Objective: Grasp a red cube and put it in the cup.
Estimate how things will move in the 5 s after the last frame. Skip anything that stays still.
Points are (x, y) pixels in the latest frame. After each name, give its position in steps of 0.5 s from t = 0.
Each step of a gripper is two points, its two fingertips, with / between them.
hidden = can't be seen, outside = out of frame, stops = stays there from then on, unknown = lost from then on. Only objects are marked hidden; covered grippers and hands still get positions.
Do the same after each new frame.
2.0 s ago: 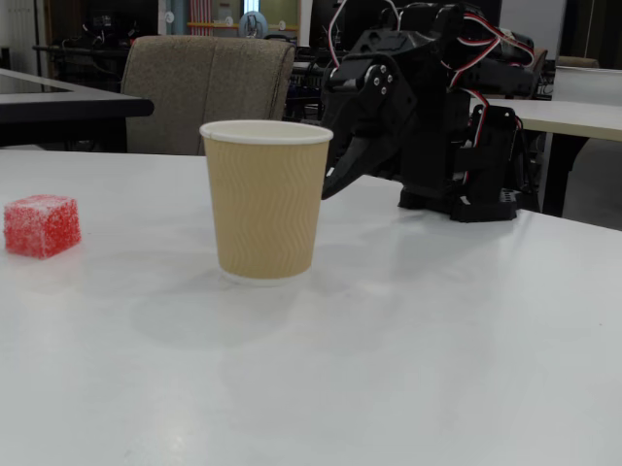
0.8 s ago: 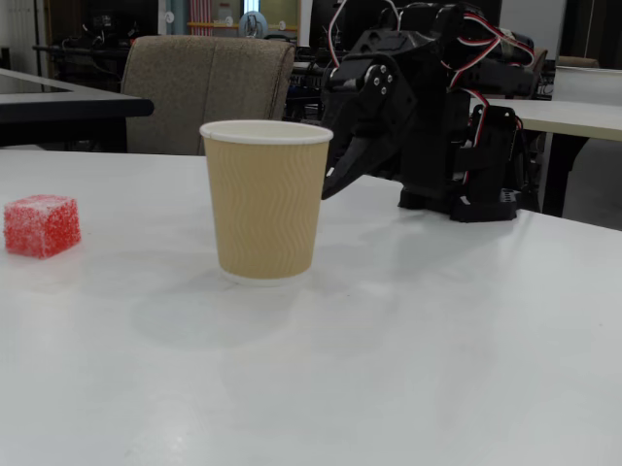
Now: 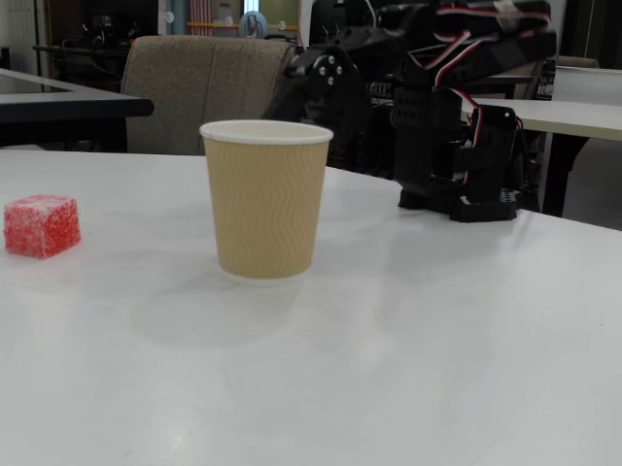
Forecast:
black robot gripper: (254, 170)/(249, 164) (186, 144)/(181, 136) (143, 136)/(138, 127) (120, 141)/(113, 132) (96, 155)/(88, 147) (84, 172)/(68, 160) (125, 196)/(100, 182) (94, 215)/(73, 197) (46, 190)/(39, 176) (18, 213)/(17, 195) (12, 214)/(10, 196)

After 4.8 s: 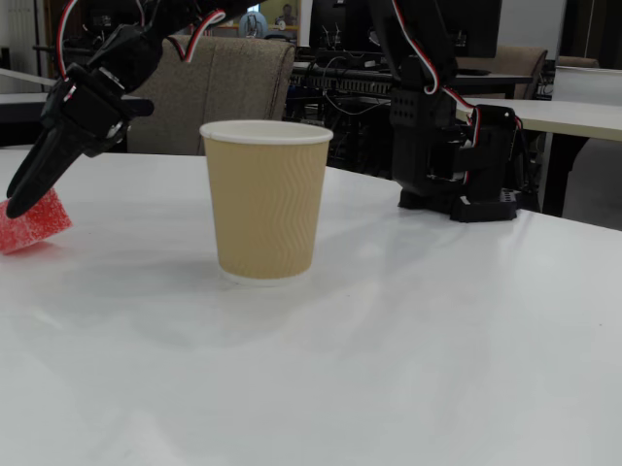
red foam cube: (28, 220) (36, 230) (34, 231) (34, 231) (35, 232) (36, 235) (35, 235) (34, 234) (34, 233) (42, 229) (42, 220)
black robot gripper: (12, 215)/(11, 195) (12, 214)/(9, 196) (3, 204)/(0, 186) (4, 220)/(0, 197) (9, 242)/(5, 211) (14, 256)/(8, 218) (11, 260)/(5, 220) (7, 264)/(5, 224) (3, 267)/(4, 229) (1, 261)/(1, 233) (0, 250)/(0, 227)

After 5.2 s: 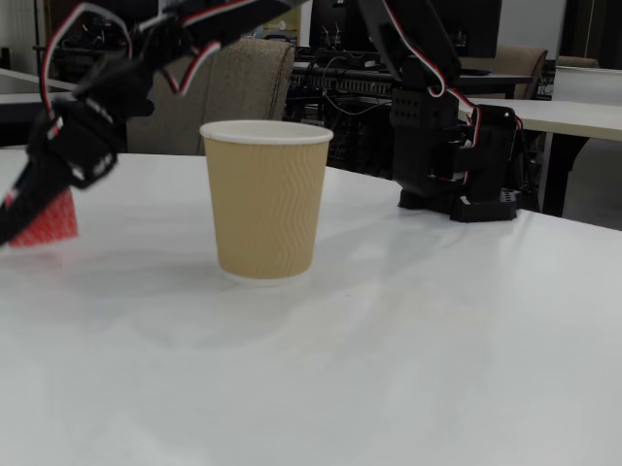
red foam cube: (41, 216) (23, 158) (65, 112) (122, 69) (173, 40) (215, 40) (247, 40) (270, 42) (285, 46) (279, 45) (274, 45)
black robot gripper: (0, 244)/(0, 221) (0, 172)/(0, 157) (34, 121)/(31, 114) (77, 76)/(69, 77) (122, 46)/(109, 52) (172, 45)/(154, 52) (211, 42)/(187, 50) (242, 42)/(212, 50) (259, 46)/(228, 54) (252, 45)/(222, 54) (245, 45)/(218, 53)

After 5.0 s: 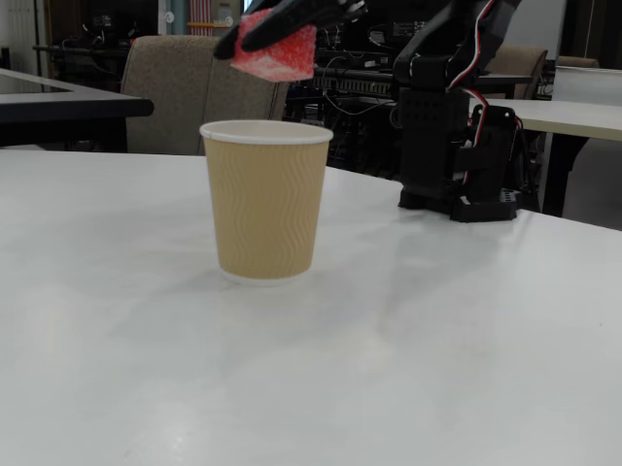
black robot gripper: (245, 45)/(218, 53) (250, 45)/(216, 56) (256, 46)/(215, 59) (236, 69)/(208, 72) (211, 98)/(200, 88) (217, 124)/(211, 111) (242, 149)/(237, 139) (268, 174)/(262, 167) (283, 185)/(277, 181) (292, 188)/(286, 184) (300, 191)/(295, 187)

